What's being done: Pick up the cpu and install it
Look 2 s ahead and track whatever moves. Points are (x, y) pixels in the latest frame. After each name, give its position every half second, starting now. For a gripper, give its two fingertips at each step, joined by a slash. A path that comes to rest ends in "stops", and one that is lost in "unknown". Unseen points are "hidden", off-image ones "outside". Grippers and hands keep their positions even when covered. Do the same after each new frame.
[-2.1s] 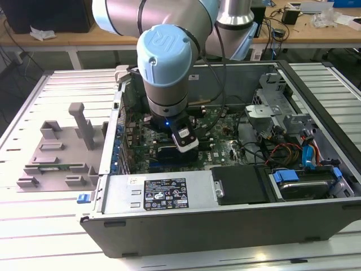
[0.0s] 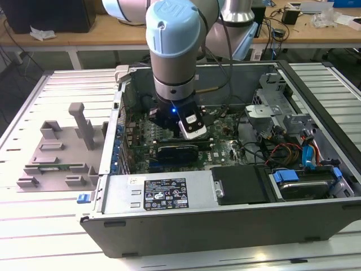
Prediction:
gripper: (177, 135)/(177, 135) (180, 130)/(180, 130) (186, 126)/(185, 126) (188, 125)/(187, 125) (188, 124)/(188, 124)

